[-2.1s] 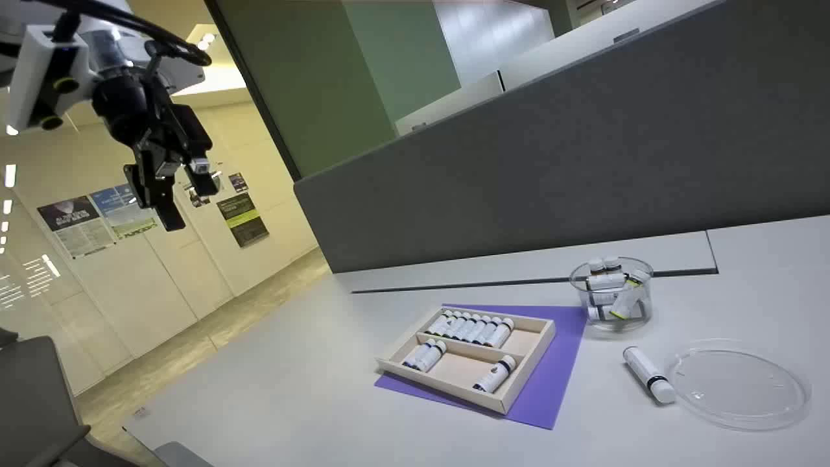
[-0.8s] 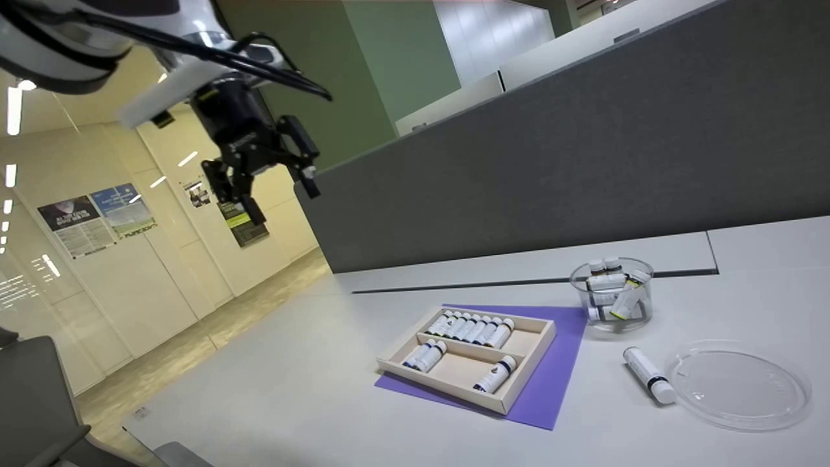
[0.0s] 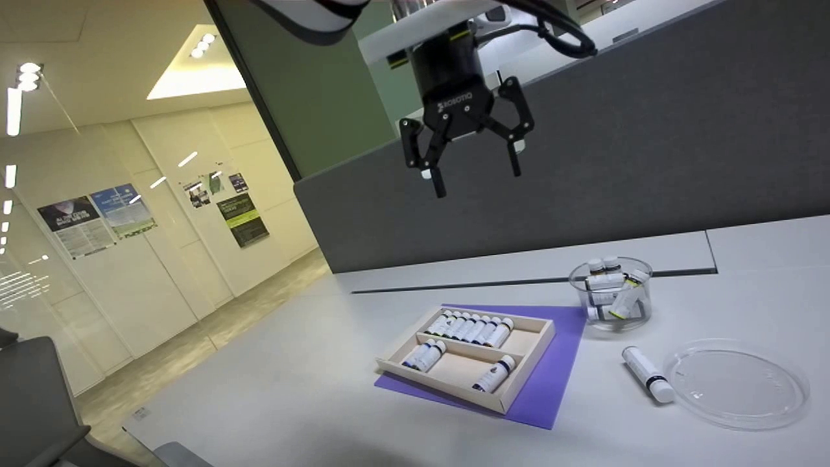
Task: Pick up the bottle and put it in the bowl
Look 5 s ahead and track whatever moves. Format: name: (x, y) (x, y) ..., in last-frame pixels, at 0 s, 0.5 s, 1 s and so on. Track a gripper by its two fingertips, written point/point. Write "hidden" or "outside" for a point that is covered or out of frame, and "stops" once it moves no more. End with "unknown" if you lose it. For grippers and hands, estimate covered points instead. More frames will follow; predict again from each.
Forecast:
small white bottle with black band: (648, 375) (648, 375) (648, 375) (648, 375) (648, 375) (648, 375) (648, 375) (648, 375) (648, 375) (645, 379) (626, 355)
gripper: (516, 176)/(446, 196) (519, 173)/(451, 194) (615, 187)/(540, 219) (692, 264)/(612, 293) (711, 282)/(628, 308) (706, 323)/(623, 342) (689, 337)/(618, 358) (664, 329)/(601, 352) (650, 352)/(594, 367) (645, 368)/(624, 372) (665, 364)/(648, 366)

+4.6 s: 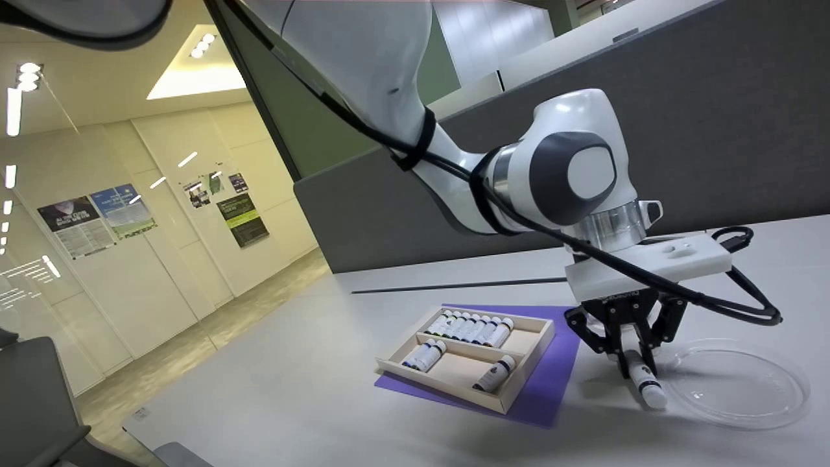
small white bottle with black band: (645, 380) (622, 348) (594, 320) (533, 314) (507, 328) (500, 331) (502, 324) (508, 319) (528, 320) (588, 295) (648, 269)
gripper: (648, 371)/(631, 374) (663, 354)/(646, 356) (606, 316)/(591, 317) (545, 312)/(533, 312) (521, 329)/(510, 328) (494, 331)/(483, 329) (480, 321)/(467, 317) (525, 340)/(509, 331) (537, 341)/(522, 331) (578, 293)/(562, 288) (659, 273)/(643, 270)

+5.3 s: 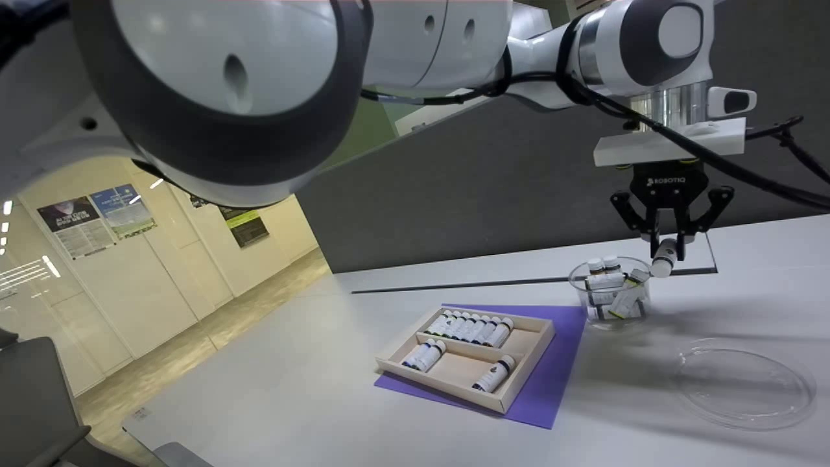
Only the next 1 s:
small white bottle with black band: (665, 257) (631, 253) (617, 272)
gripper: (678, 259)/(661, 258) (644, 252)/(630, 251) (629, 255)/(603, 253)

